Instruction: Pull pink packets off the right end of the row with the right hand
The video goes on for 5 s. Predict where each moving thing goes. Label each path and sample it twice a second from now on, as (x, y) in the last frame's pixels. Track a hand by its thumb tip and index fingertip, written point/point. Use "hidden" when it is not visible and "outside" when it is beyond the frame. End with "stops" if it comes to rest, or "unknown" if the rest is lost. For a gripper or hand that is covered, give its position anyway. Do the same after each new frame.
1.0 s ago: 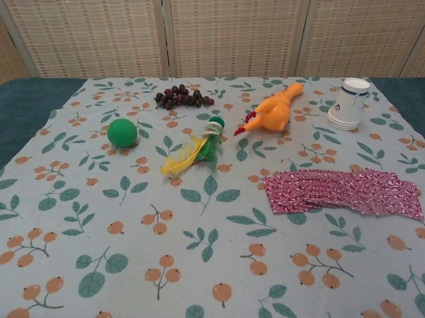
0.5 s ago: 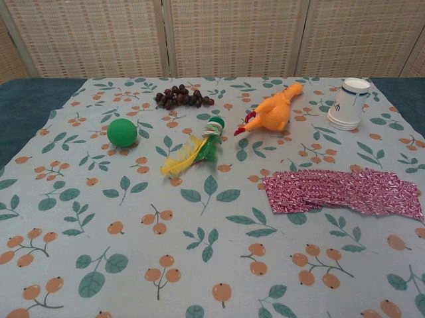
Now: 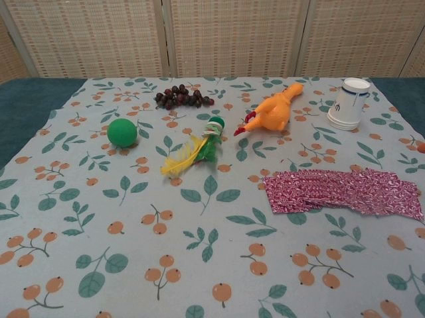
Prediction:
pink patterned packet: (403, 198) (403, 198) (403, 198) (411, 199) (424, 201) hidden hidden hidden hidden hidden hidden
pink patterned packet: (390, 193) (390, 193) (390, 193) (390, 193) (390, 193) (390, 193) (390, 193) (390, 193) (390, 191) (393, 185) (410, 178)
right hand: (424, 162)/(418, 148) (424, 182)/(402, 178) (424, 189)/(394, 186) (424, 191)/(401, 189) (424, 195)/(417, 192) outside outside outside (424, 194)/(402, 199) (424, 186)/(395, 192) (424, 180)/(409, 186)

